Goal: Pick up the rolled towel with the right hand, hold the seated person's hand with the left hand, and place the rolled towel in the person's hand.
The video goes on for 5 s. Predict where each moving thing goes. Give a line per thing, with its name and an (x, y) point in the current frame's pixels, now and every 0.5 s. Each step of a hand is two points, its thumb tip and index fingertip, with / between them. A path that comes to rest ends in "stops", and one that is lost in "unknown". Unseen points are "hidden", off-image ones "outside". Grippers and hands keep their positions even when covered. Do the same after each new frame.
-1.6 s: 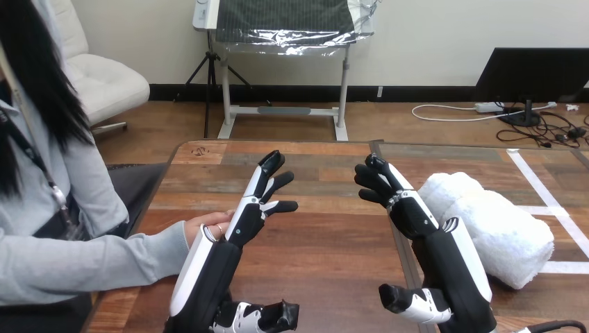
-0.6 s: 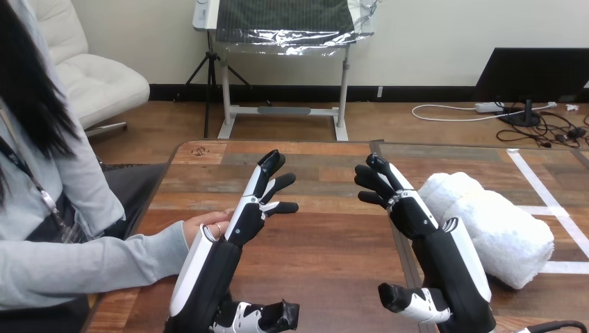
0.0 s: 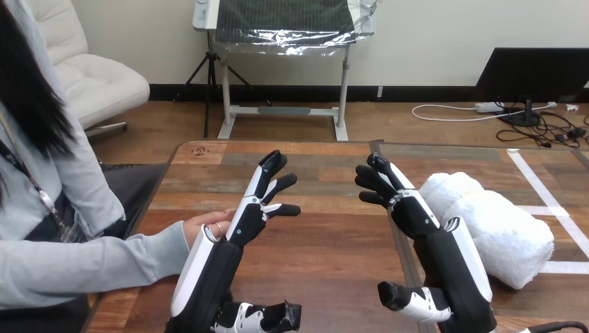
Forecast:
left robot hand: (297, 316)/(277, 152) (300, 316)/(278, 151) (302, 317)/(279, 151) (305, 317)/(280, 151) (306, 316)/(281, 149) stops
right robot hand: (382, 291)/(372, 156) (384, 285)/(378, 155) (386, 279)/(385, 154) (387, 273)/(391, 153) (409, 237)/(429, 125) (430, 201)/(466, 97) (450, 167)/(494, 76) (471, 135)/(515, 60) (479, 113)/(529, 53) (475, 111)/(526, 62) (466, 132)/(520, 91)

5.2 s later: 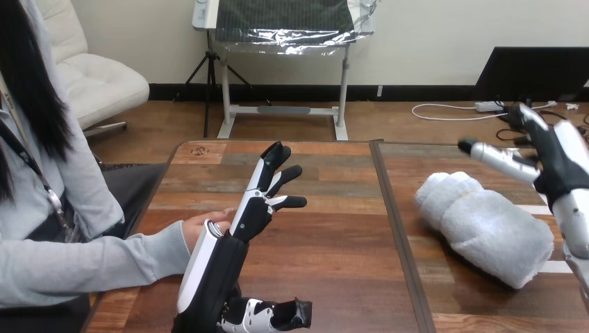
left robot hand: (307, 312)/(279, 143) (306, 313)/(278, 141) (304, 315)/(277, 140) (301, 317)/(271, 138) (298, 320)/(268, 137) (296, 323)/(267, 137) (292, 324)/(265, 138) (292, 325)/(265, 138) (292, 325)/(266, 139) stops
right robot hand: (462, 144)/(517, 107) (463, 169)/(516, 139) (464, 194)/(515, 171) (463, 207)/(513, 188) (461, 208)/(510, 193) (460, 210)/(507, 196) (457, 214)/(504, 198) (456, 220)/(499, 198) (455, 225)/(493, 196) stops

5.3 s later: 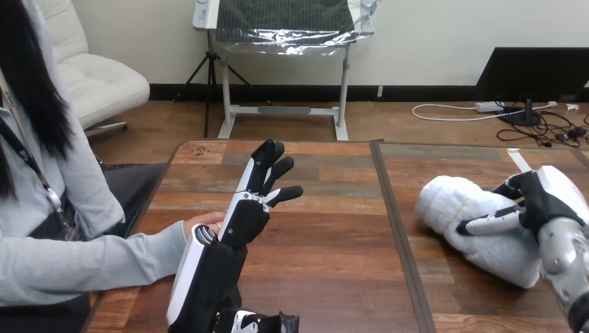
rolled white towel: (482, 230) (491, 229) (489, 221) (478, 206) (462, 192) (448, 182) (439, 175) (432, 168) stops
left robot hand: (295, 325)/(271, 141) (295, 325)/(271, 141) (302, 319)/(276, 142) (310, 293)/(268, 150) (307, 279)/(252, 155) (292, 275)/(234, 152) (271, 266)/(220, 142) (248, 263)/(215, 138) (221, 262)/(212, 147) (200, 267)/(213, 167) (188, 281)/(208, 191)
right robot hand: (458, 228)/(491, 193) (467, 224)/(501, 194) (467, 217)/(502, 186) (454, 202)/(491, 172) (438, 188)/(476, 158) (425, 178)/(463, 148) (415, 171)/(454, 139) (408, 166)/(446, 131) stops
person's hand: (235, 214)/(227, 236) (235, 214)/(227, 236) (234, 214)/(227, 236) (234, 218)/(227, 238) (234, 220)/(226, 240) (234, 221)/(226, 241) (234, 221)/(226, 242) (235, 221)/(227, 242) (239, 224)/(230, 243) (249, 230)/(236, 246) (254, 236)/(239, 249)

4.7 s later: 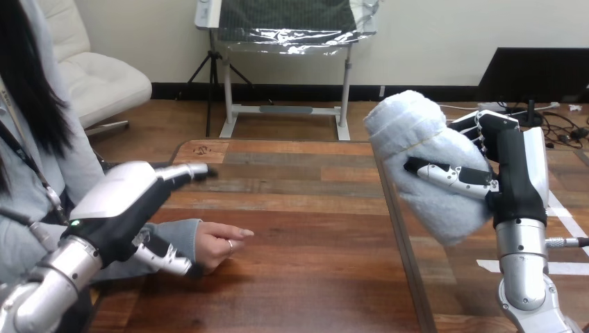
rolled white towel: (430, 166) (430, 166) (431, 164) (429, 161) (429, 161) (428, 161) (428, 160) (427, 162) (421, 165) (412, 172) (408, 184)
left robot hand: (200, 271)/(215, 174) (181, 287)/(204, 203) (166, 294)/(192, 217) (161, 298)/(181, 222) (163, 295)/(178, 224) (168, 290)/(178, 223) (174, 285)/(181, 220) (174, 281)/(183, 219) (174, 279)/(182, 217) (176, 275)/(182, 213) (180, 274)/(184, 212)
right robot hand: (406, 165)/(445, 127) (406, 165)/(445, 127) (407, 163)/(445, 125) (406, 161)/(445, 122) (406, 161)/(445, 122) (406, 162)/(445, 122) (406, 161)/(445, 121) (404, 162)/(444, 121) (398, 165)/(437, 125) (388, 173)/(426, 132) (384, 184)/(420, 144)
person's hand: (253, 234)/(238, 247) (255, 238)/(240, 250) (256, 240)/(242, 251) (260, 239)/(244, 250) (261, 240)/(246, 250) (263, 239)/(249, 250) (266, 239)/(253, 250) (266, 238)/(255, 252) (263, 233)/(257, 250) (263, 229)/(259, 248) (266, 231)/(262, 247)

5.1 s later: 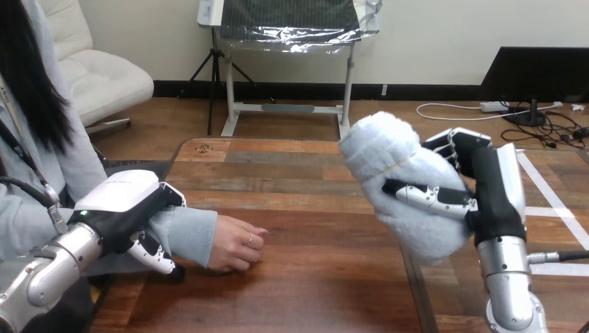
rolled white towel: (407, 187) (399, 206) (385, 227) (367, 232) (349, 238) (333, 241) (322, 238) (318, 240) (323, 252) (328, 259) (330, 254)
left robot hand: (180, 274)/(185, 212) (188, 270)/(194, 209) (195, 270)/(202, 210) (198, 271)/(205, 209) (200, 272)/(208, 209) (203, 272)/(210, 208) (206, 269)/(212, 203) (208, 268)/(213, 201) (209, 269)/(215, 204) (210, 270)/(218, 206) (214, 268)/(222, 204)
right robot hand: (384, 187)/(419, 147) (375, 204)/(410, 166) (364, 225)/(394, 185) (346, 233)/(372, 189) (328, 240)/(350, 194) (312, 246)/(330, 197) (301, 248)/(317, 194) (295, 251)/(311, 196) (299, 263)/(313, 208) (302, 270)/(316, 215) (302, 264)/(317, 208)
person's hand: (267, 231)/(262, 247) (274, 229)/(276, 247) (281, 230)/(285, 244) (281, 218)/(295, 245) (282, 207)/(304, 246) (278, 191)/(312, 243) (261, 161)/(310, 218) (264, 155)/(306, 203) (267, 182)/(309, 209) (268, 201)/(312, 214) (269, 196)/(312, 205)

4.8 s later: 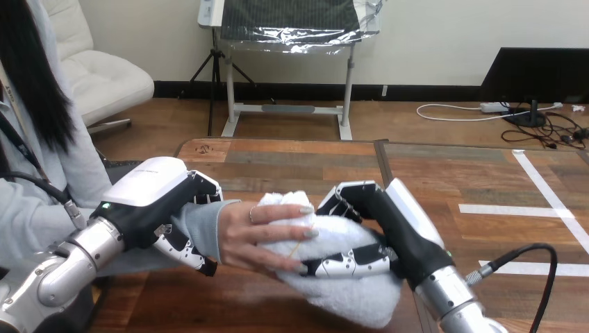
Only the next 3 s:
rolled white towel: (329, 258) (331, 248) (333, 239) (330, 233) (327, 224) (326, 228) (325, 231)
left robot hand: (213, 270)/(220, 206) (217, 265)/(224, 200) (222, 261)/(228, 194) (227, 260)/(235, 189) (236, 257)/(253, 176) (245, 257)/(259, 162) (254, 258)/(265, 149)
right robot hand: (302, 268)/(316, 212) (303, 258)/(319, 202) (305, 251)/(320, 192) (306, 252)/(317, 185) (306, 257)/(314, 171) (304, 252)/(314, 165) (302, 247)/(314, 159)
person's hand: (269, 199)/(312, 210) (270, 191)/(311, 199) (272, 185)/(311, 190) (273, 180)/(313, 185) (273, 171)/(311, 173) (274, 173)/(312, 176) (274, 175)/(312, 178)

